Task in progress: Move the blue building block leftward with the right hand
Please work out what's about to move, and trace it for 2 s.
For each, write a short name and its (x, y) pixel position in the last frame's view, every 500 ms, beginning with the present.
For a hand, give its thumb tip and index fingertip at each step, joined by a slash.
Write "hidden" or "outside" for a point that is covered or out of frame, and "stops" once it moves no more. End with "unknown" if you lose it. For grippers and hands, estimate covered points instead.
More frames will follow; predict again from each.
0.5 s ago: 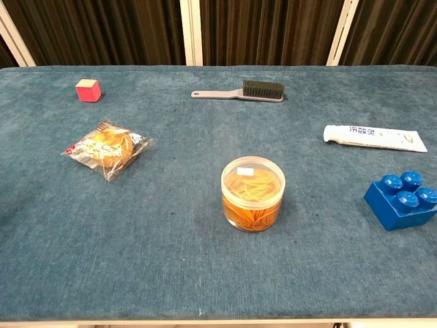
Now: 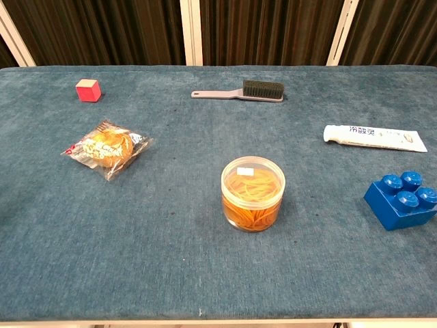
blue building block: (401, 201) (401, 201) (365, 155) (260, 135) (237, 144)
right robot hand: outside (428, 221)/(376, 154) (385, 175)/(363, 128) (278, 151)/(258, 113) (269, 159)/(230, 108)

